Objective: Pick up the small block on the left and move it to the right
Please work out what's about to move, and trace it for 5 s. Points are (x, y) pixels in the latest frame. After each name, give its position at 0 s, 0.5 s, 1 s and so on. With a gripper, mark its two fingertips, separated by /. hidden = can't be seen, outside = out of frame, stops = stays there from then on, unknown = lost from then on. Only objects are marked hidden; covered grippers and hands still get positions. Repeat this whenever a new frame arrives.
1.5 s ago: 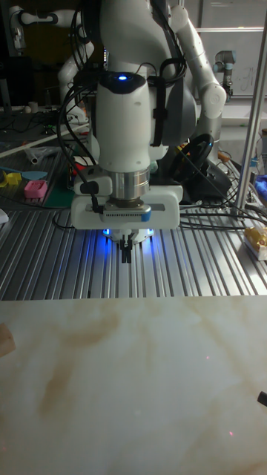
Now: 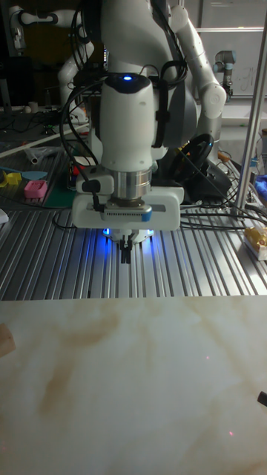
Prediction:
robot gripper: (123, 263)/(128, 263) (122, 264)/(127, 264) (121, 265)/(126, 265) (117, 267)/(122, 267) (111, 269)/(116, 269) (106, 270)/(111, 270) (97, 269)/(101, 269) (87, 268)/(91, 268) (80, 269)/(84, 269) (76, 271)/(81, 271) (73, 272)/(78, 273)

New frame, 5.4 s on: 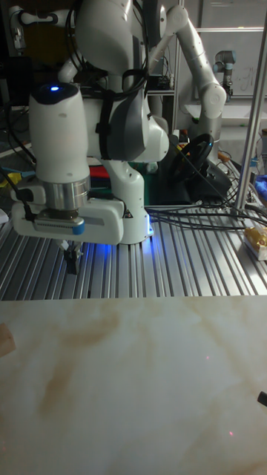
robot gripper: (71, 273)/(75, 274) (70, 273)/(75, 274) (70, 273)/(75, 274) (70, 273)/(75, 274) (70, 273)/(74, 274) (69, 274)/(73, 274) (63, 279)/(67, 280) (57, 281)/(61, 281) (47, 282)/(52, 282) (34, 283)/(39, 284) (19, 284)/(23, 286)

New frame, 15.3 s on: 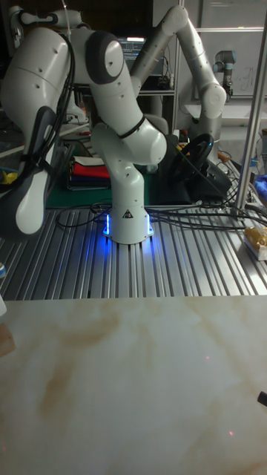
robot gripper: outside outside outside outside outside outside outside outside (0, 324)/(4, 341) (0, 329)/(4, 346) (0, 334)/(5, 352)

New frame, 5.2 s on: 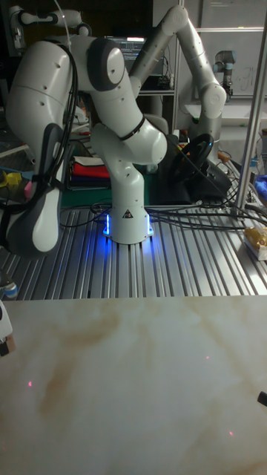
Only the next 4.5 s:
robot gripper: (0, 336)/(5, 354) (0, 334)/(5, 351) (0, 331)/(5, 348) (0, 332)/(5, 350) (0, 334)/(6, 352) (0, 336)/(8, 353) (0, 336)/(8, 353) (0, 336)/(9, 353) (0, 338)/(9, 352) (0, 339)/(9, 352)

